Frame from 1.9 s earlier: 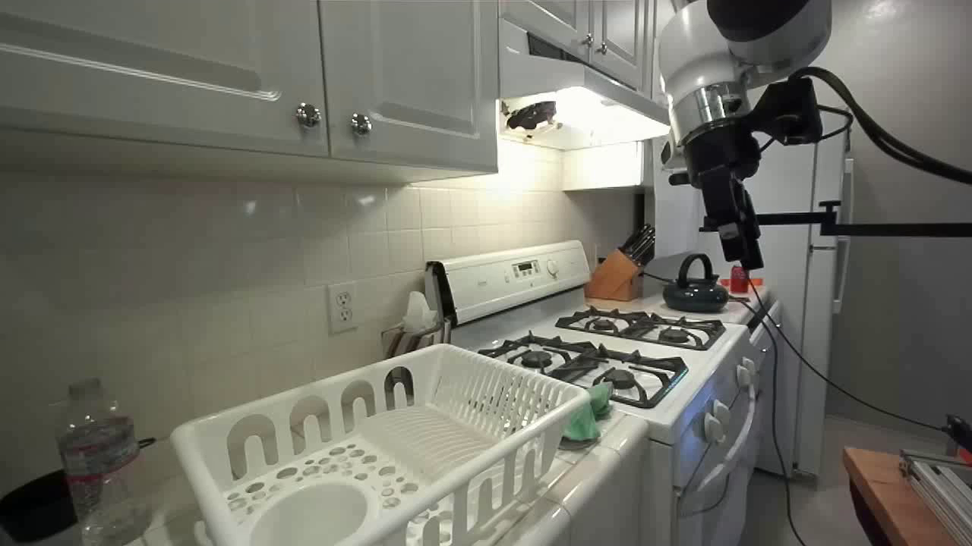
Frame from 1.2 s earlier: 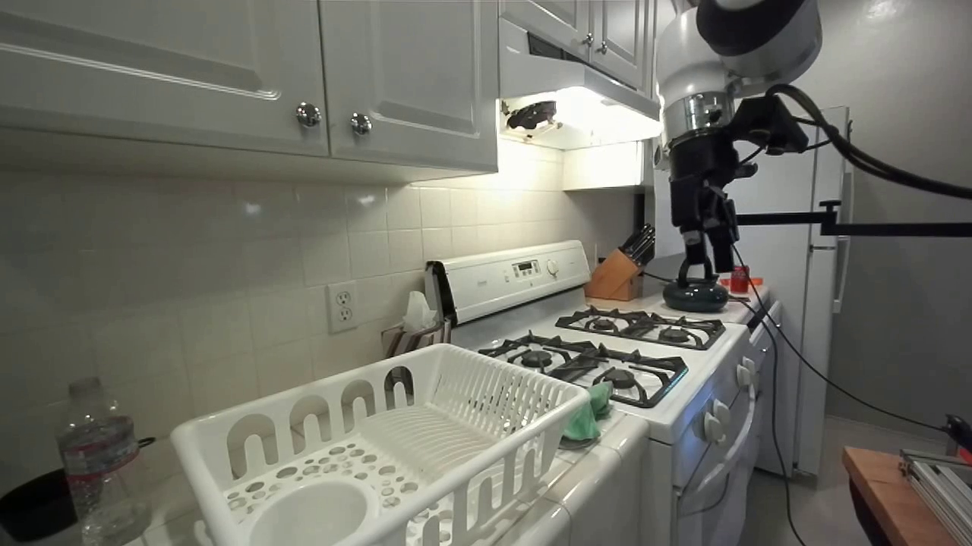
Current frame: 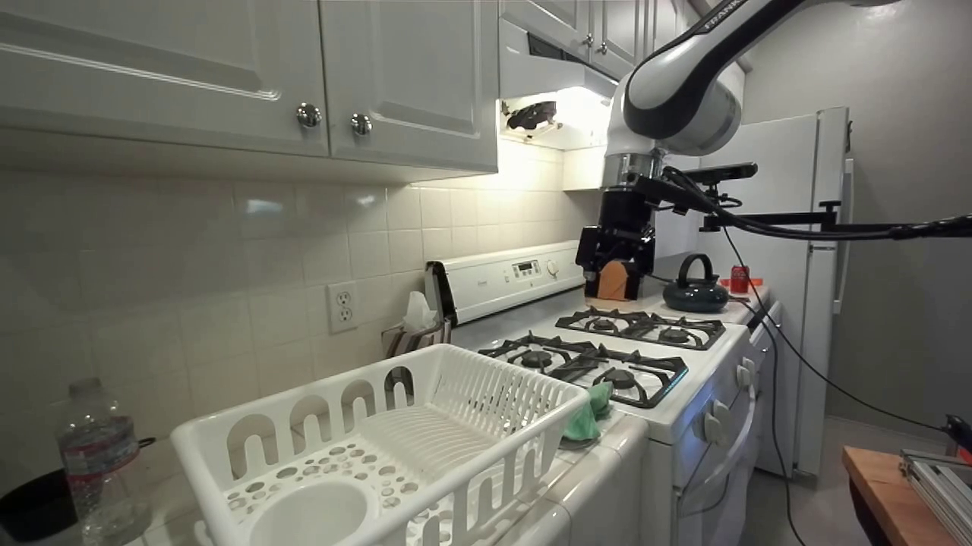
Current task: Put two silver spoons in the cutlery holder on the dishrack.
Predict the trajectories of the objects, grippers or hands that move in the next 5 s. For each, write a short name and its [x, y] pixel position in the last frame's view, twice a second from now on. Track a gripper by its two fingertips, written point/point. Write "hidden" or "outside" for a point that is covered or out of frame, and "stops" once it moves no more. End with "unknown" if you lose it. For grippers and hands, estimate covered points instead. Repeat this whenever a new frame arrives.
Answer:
gripper: [630, 300]/[593, 298] [594, 304]/[558, 302] [573, 313]/[537, 312] [571, 316]/[535, 315] [564, 326]/[525, 323] [553, 340]/[517, 339] [555, 352]/[520, 353] [549, 365]/[515, 366] [538, 368]/[504, 369] [535, 372]/[501, 374] [529, 381]/[507, 382]

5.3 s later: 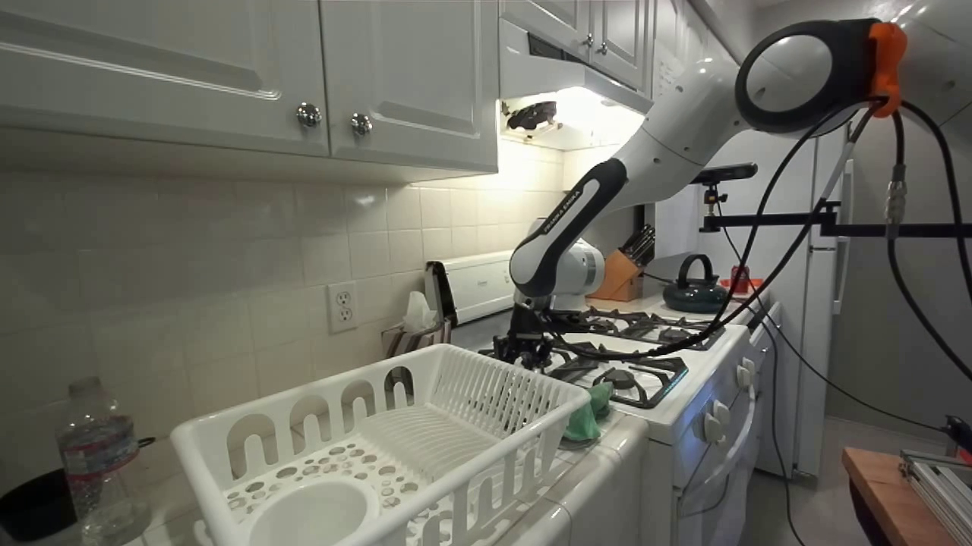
silver spoon: hidden hidden hidden hidden hidden [521, 359] [525, 342] [521, 337] [515, 333] [513, 332] [495, 330]
gripper: [527, 380]/[507, 382] [519, 382]/[513, 382] [528, 382]/[505, 383] [525, 381]/[519, 382] [518, 379]/[517, 379] [517, 360]/[515, 360] [518, 337]/[517, 337] [508, 330]/[507, 330] [505, 330]/[503, 330] [504, 331]/[503, 330] [490, 324]/[488, 324]

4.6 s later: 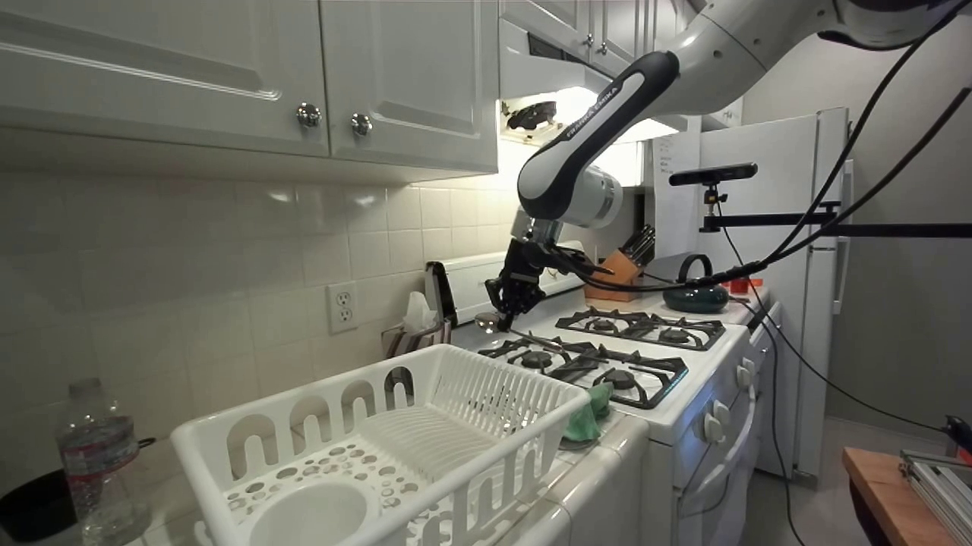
silver spoon: [513, 332] [491, 329] [475, 331] [455, 332] [434, 333] [412, 332] [380, 336] [342, 347] [313, 363] [299, 387] [288, 409]
gripper: [505, 331]/[503, 331] [483, 322]/[482, 322] [465, 327]/[463, 327] [431, 324]/[429, 323] [416, 327]/[414, 327] [411, 327]/[408, 326] [367, 325]/[365, 324] [329, 332]/[327, 331] [299, 347]/[295, 346] [284, 369]/[281, 369] [275, 387]/[272, 387]

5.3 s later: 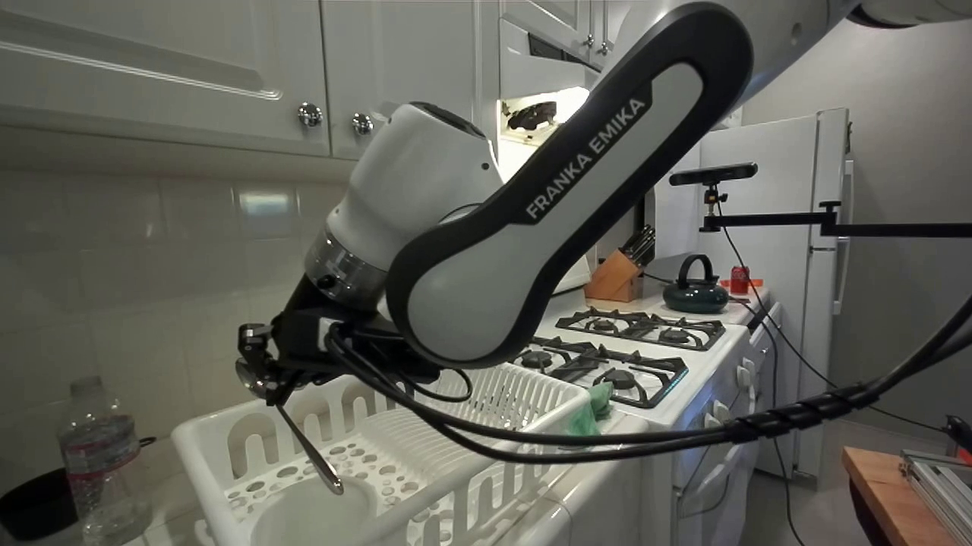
silver spoon: [286, 420] [285, 438] [281, 457] [280, 461] [279, 465] [278, 470] [277, 477] [275, 485] stops
gripper: [274, 399]/[270, 399] [272, 415]/[269, 415] [266, 434]/[262, 434] [263, 444]/[259, 444] [263, 447]/[260, 448] [261, 448]/[258, 449] [263, 456]/[259, 456] [272, 458]/[245, 463] [296, 449]/[221, 461] [306, 443]/[213, 456] [285, 401]/[189, 391]

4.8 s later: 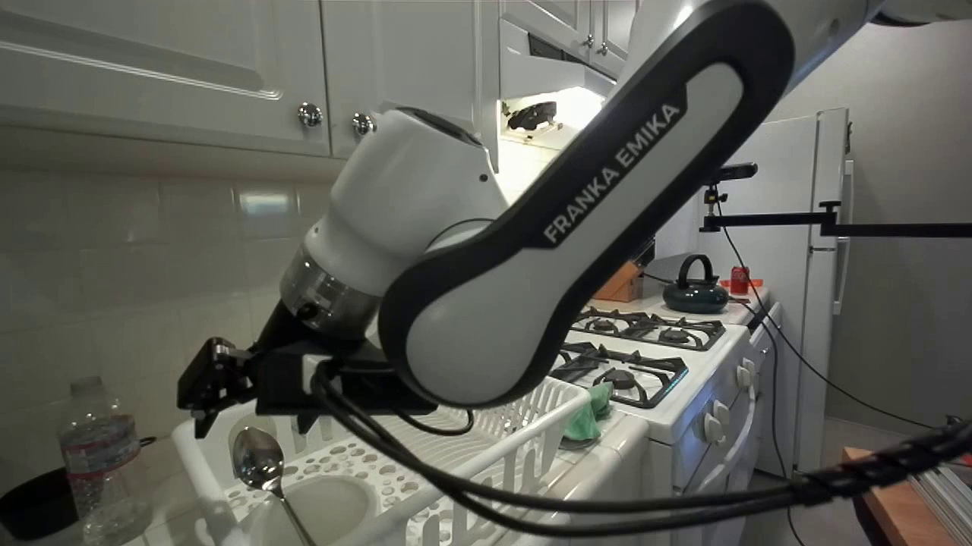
gripper: [296, 426]/[201, 429] [307, 364]/[223, 346] [407, 331]/[348, 331] [456, 337]/[403, 338] [462, 337]/[410, 338] [496, 324]/[451, 323] [514, 330]/[472, 332] [525, 357]/[483, 356] [532, 363]/[491, 357] [526, 372]/[484, 367] [526, 377]/[485, 374]

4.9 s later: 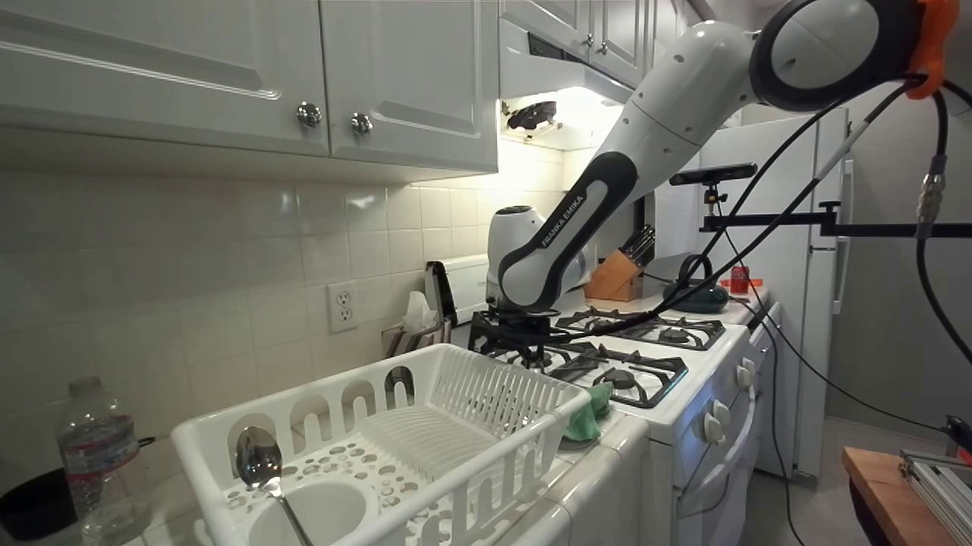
silver spoon: hidden hidden hidden hidden hidden hidden [493, 358] [475, 350] [457, 341] [429, 342] [389, 354]
gripper: [526, 375]/[484, 371] [527, 383]/[487, 381] [526, 386]/[493, 384] [519, 390]/[496, 388] [504, 385]/[503, 385] [502, 384]/[501, 384] [497, 360]/[496, 360] [488, 345]/[486, 345] [457, 323]/[455, 323] [413, 320]/[412, 320] [364, 326]/[362, 326]

